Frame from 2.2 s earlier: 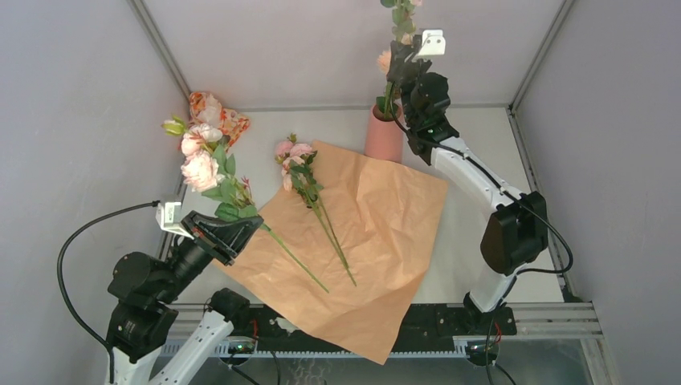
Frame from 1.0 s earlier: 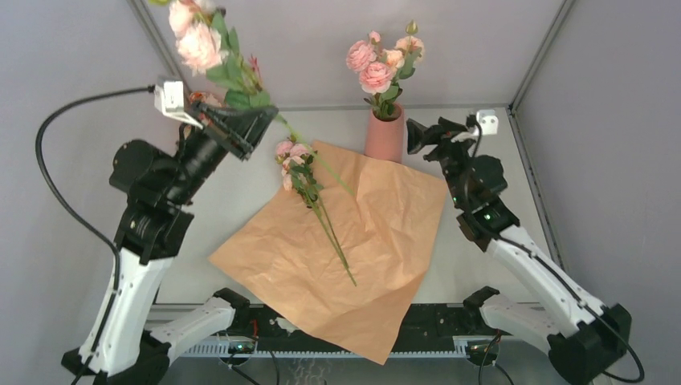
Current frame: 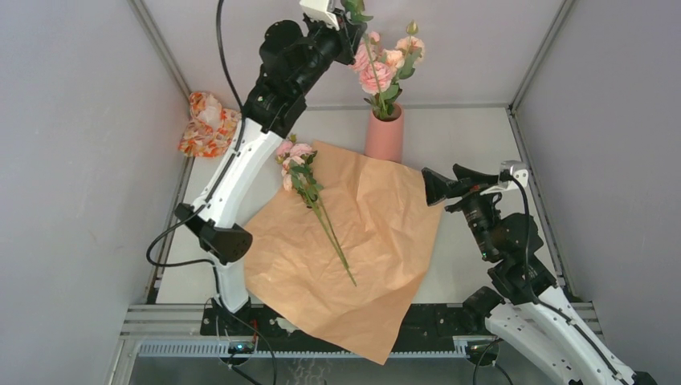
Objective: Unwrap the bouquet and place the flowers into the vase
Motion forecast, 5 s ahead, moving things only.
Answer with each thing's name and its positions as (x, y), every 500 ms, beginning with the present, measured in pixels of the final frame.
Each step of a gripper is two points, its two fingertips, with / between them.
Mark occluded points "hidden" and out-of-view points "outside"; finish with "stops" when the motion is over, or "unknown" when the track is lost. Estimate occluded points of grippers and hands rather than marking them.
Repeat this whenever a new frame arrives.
pale pink rose stem: (356, 16) (360, 41) (363, 66) (361, 85) (358, 95) stops
robot's left gripper: (362, 22)/(365, 23) (375, 41)/(379, 42) (373, 70)/(396, 79) (348, 97)/(376, 109) (290, 117)/(322, 126) (242, 156)/(272, 155) (245, 209)/(268, 200) (249, 238)/(267, 228) (248, 244)/(267, 234) stops
robot's right gripper: (424, 168)/(452, 166) (420, 170)/(447, 167) (418, 173)/(444, 170) (413, 179)/(437, 175) (399, 180)/(424, 175) (378, 190)/(403, 182) (317, 210)/(342, 195) (298, 199)/(321, 190) (308, 187)/(318, 184) (312, 193)/(323, 190) (318, 191)/(318, 191)

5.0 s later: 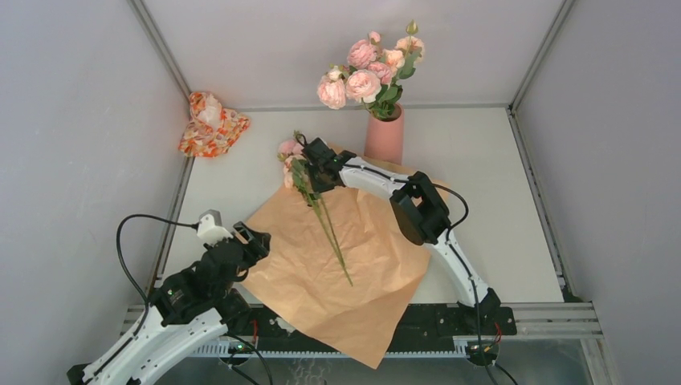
bright pink rose stem: (312, 192) (333, 159) (355, 125) (383, 88) (424, 44) (445, 15) (421, 32) (406, 73) (397, 96) stops
robot's left gripper: (249, 244)/(267, 235) (248, 246)/(266, 236) (248, 246)/(266, 236) (253, 245)/(271, 236) (256, 243)/(274, 234) (259, 243)/(278, 234) (260, 241)/(279, 232) (260, 241)/(279, 231) (262, 238)/(283, 230) (284, 217)/(308, 210) (302, 200)/(324, 191)
robot's right gripper: (318, 191)/(318, 191) (315, 179)/(315, 179) (322, 169)/(322, 169) (417, 118)/(417, 118) (467, 48)/(467, 48) (435, 14)/(435, 14) (416, 48)/(416, 48) (402, 87)/(403, 87) (394, 102)/(419, 100) (424, 135)/(450, 138) (411, 170)/(436, 168)

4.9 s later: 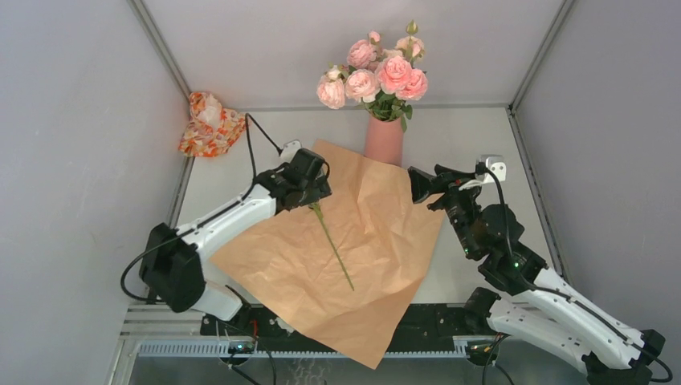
peach rose stem: (315, 212) (315, 212) (315, 212) (315, 212) (316, 212) (315, 211) (313, 210) (272, 180) (227, 173) (239, 148) (282, 82)
robot's left gripper: (302, 199)/(324, 190) (305, 210)/(325, 201) (301, 205)/(320, 195) (300, 200)/(317, 191) (306, 198)/(313, 195) (310, 198)/(310, 198) (307, 192)/(307, 192) (267, 158)/(267, 158) (229, 176)/(229, 176) (242, 155)/(242, 155) (291, 90)/(291, 90)
robot's right gripper: (411, 167)/(435, 166) (420, 174)/(444, 172) (416, 176)/(440, 174) (415, 176)/(440, 174) (418, 176)/(442, 175) (419, 176)/(444, 175) (419, 177)/(443, 176) (418, 177)/(442, 176) (411, 181)/(434, 179) (412, 181)/(435, 179) (418, 184)/(442, 184)

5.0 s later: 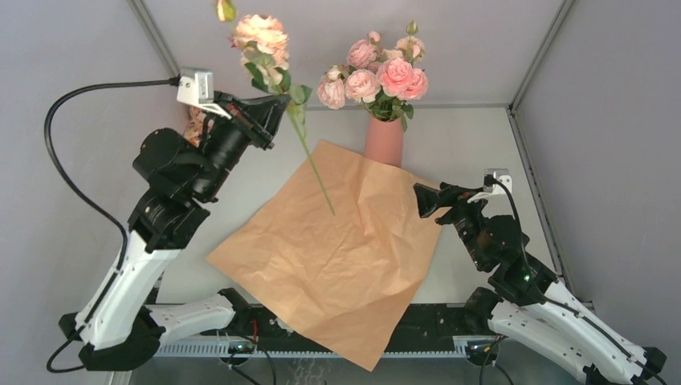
peach rose stem: (280, 87) (301, 35) (366, 37) (357, 37) (353, 48) (356, 49) (370, 51) (363, 45) (372, 53) (382, 62) (386, 78)
robot's left gripper: (286, 95)/(286, 95) (304, 33)/(304, 33) (368, 30)/(368, 30) (352, 21)/(352, 21) (347, 35)/(347, 35) (357, 32)/(357, 32) (370, 40)/(370, 40) (365, 31)/(365, 31) (371, 29)/(371, 29) (384, 51)/(384, 51) (385, 84)/(385, 84)
robot's right gripper: (416, 184)/(440, 184) (422, 185)/(447, 185) (429, 181)/(454, 182) (428, 178)/(453, 180) (427, 178)/(452, 179) (428, 179)/(452, 180) (424, 180)/(449, 180) stops

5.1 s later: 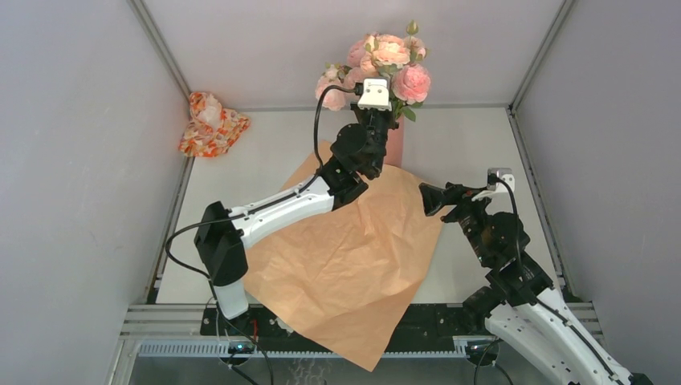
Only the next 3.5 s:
peach rose stem: (386, 81) (388, 91) (392, 100) stops
robot's left gripper: (385, 85)/(385, 85) (381, 98)/(389, 98) (372, 112)/(400, 112) (354, 102)/(389, 101) (302, 121)/(341, 119) (264, 167)/(296, 163) (232, 192)/(260, 183) (214, 202)/(241, 189)
robot's right gripper: (422, 184)/(446, 184) (424, 185)/(447, 185) (423, 185)/(448, 185) (421, 186)/(446, 186) (420, 187)/(445, 190) (420, 191)/(444, 196) (434, 193)/(460, 200) (418, 196)/(445, 201)

